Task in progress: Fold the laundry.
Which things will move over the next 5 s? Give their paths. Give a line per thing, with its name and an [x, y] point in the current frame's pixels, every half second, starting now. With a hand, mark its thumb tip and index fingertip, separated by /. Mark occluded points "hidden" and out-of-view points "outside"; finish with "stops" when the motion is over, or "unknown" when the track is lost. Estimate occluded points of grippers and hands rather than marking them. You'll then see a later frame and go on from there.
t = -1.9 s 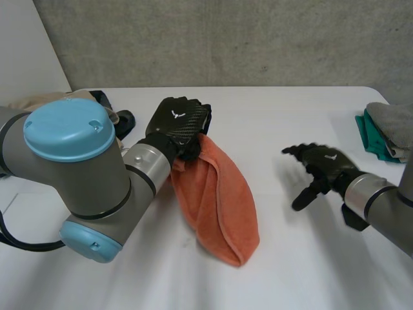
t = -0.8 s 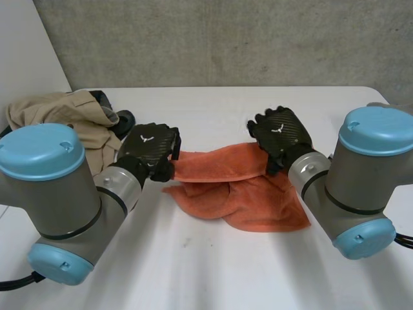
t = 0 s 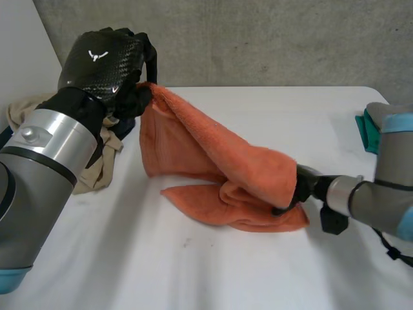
orange towel: [219, 168] [323, 136] [310, 168] [288, 111] [248, 155] [243, 161] [247, 141] [241, 105] [237, 146] [245, 175] [245, 176]
left robot hand: [147, 97]/[152, 84] [41, 55]/[45, 40] [158, 170]/[174, 117] [208, 188]/[216, 169] [156, 165]/[159, 149] [125, 148]/[129, 130] [104, 109]/[108, 92] [126, 81]/[130, 66] [138, 143]/[144, 128] [139, 162]/[146, 146] [139, 162]/[146, 145]
right robot hand: [275, 212]/[274, 191] [403, 103]/[389, 83] [340, 119]/[324, 101] [324, 43]/[320, 22] [328, 110]/[319, 91] [349, 128]/[334, 111] [380, 118]/[362, 99] [351, 77]/[339, 57] [328, 150]/[317, 128] [344, 189]/[330, 143] [347, 216]/[331, 178]

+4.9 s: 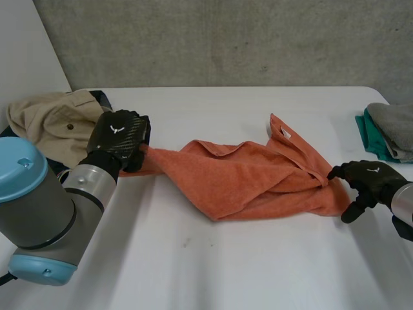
orange towel: [245, 176] [243, 173] [229, 148] [242, 103] [231, 136] [226, 145] [223, 149] [226, 159] [239, 183] [193, 135] [174, 116]
left robot hand: [139, 163]/[146, 147] [139, 158]/[145, 141] [99, 99]/[106, 79] [111, 44]/[120, 26] [128, 136]/[138, 115] [120, 174]/[127, 153] [106, 189]/[110, 171] [70, 149]/[76, 131] [100, 149]/[114, 131] [99, 72]/[107, 51] [88, 48]/[94, 23]
right robot hand: [345, 220]/[328, 178] [353, 200]/[342, 181] [401, 99]/[398, 78] [394, 29]/[388, 10] [354, 137]/[345, 119] [354, 169]/[345, 151] [363, 179]/[354, 161] [412, 143]/[400, 129] [401, 141]/[389, 123] [356, 110]/[348, 55] [270, 148]/[250, 99]

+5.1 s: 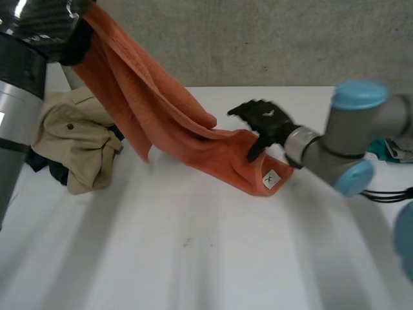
orange towel: [171, 113] [165, 113] [236, 184] [239, 187] [242, 174] [245, 161] [240, 64] [239, 145] [246, 193] [248, 179] [248, 183]
left robot hand: [85, 45]/[91, 19] [40, 39]/[44, 16] [125, 160]/[132, 142] [116, 165]/[121, 149] [112, 140]/[119, 124] [108, 115]/[117, 99] [92, 67]/[99, 49] [99, 181]/[110, 161] [100, 222]/[117, 200] [129, 163]/[145, 133] [120, 180]/[138, 132]
right robot hand: [250, 159]/[228, 114] [292, 113]/[283, 94] [312, 178]/[297, 161] [354, 201]/[334, 171] [369, 163]/[352, 140] [383, 125]/[369, 108] [388, 59]/[381, 33] [389, 167]/[375, 146] [400, 200]/[385, 181] [360, 161]/[347, 134] [379, 197]/[357, 150]

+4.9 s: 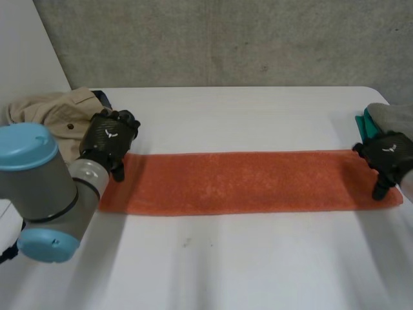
orange towel: [248, 183] [248, 183] [248, 183] [248, 183] [249, 182] [263, 186] [273, 192] [246, 192] [236, 194] [223, 197] [221, 196]
left robot hand: [119, 180]/[137, 132] [124, 183]/[142, 130] [129, 186]/[146, 128] [133, 188]/[151, 127] [134, 190]/[152, 129] [133, 188]/[151, 125] [144, 179]/[162, 115] [177, 173]/[197, 108] [177, 168]/[197, 101] [161, 157]/[175, 86] [204, 192]/[214, 133]
right robot hand: [377, 197]/[354, 149] [387, 196]/[366, 155] [397, 195]/[378, 160] outside [409, 197]/[399, 164] [404, 181]/[391, 161] [377, 169]/[359, 140] [307, 199]/[283, 153] [288, 198]/[272, 158] [240, 195]/[210, 139] [257, 198]/[238, 143]

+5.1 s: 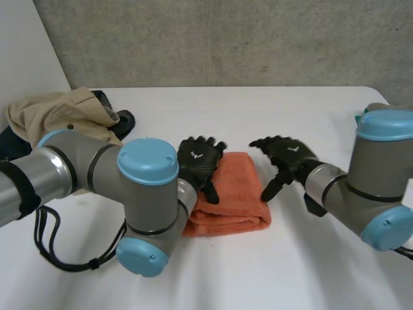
orange towel: [221, 196] [217, 196] [214, 196] [209, 190] [274, 95] [373, 110] [395, 122] stops
khaki shorts: [68, 136] [68, 136] [68, 136] [68, 136] [68, 136] [68, 136] [68, 136] [70, 136] [76, 136] [88, 132] [93, 137]
left robot hand: [215, 201]/[225, 146] [182, 209]/[201, 154] [212, 185]/[254, 121] [212, 183]/[254, 118] [210, 159]/[249, 88] [218, 165]/[258, 94] [227, 173]/[270, 100] [149, 140]/[178, 73] [78, 103]/[93, 45] [132, 97]/[152, 48] [205, 132]/[224, 68]
right robot hand: [265, 198]/[250, 145] [259, 211]/[237, 159] [244, 242]/[216, 188] [239, 219]/[218, 186] [298, 99]/[285, 69] outside outside outside [344, 156]/[321, 92] [341, 188]/[319, 129] [344, 191]/[323, 131]

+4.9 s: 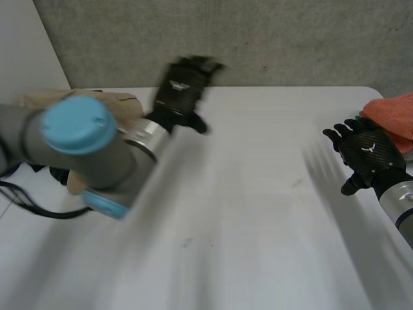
khaki shorts: [84, 132] [129, 153] [174, 174] [211, 193] [220, 205] [229, 216] [229, 212] [203, 32] [215, 116] [227, 200] [234, 177]
left robot hand: [205, 130]/[223, 67] [206, 139]/[226, 76] [208, 147]/[229, 85] [203, 156]/[224, 99] [176, 170]/[190, 133] [148, 184]/[156, 167] [152, 157]/[158, 139] outside outside [152, 270]/[179, 244] [175, 157]/[192, 137]
right robot hand: [343, 191]/[323, 132] [344, 190]/[324, 129] [345, 188]/[324, 127] [344, 193]/[319, 132] [334, 226]/[294, 168] [324, 260]/[268, 203] [255, 186]/[236, 159] outside outside [326, 262]/[297, 238] [304, 173]/[288, 150]

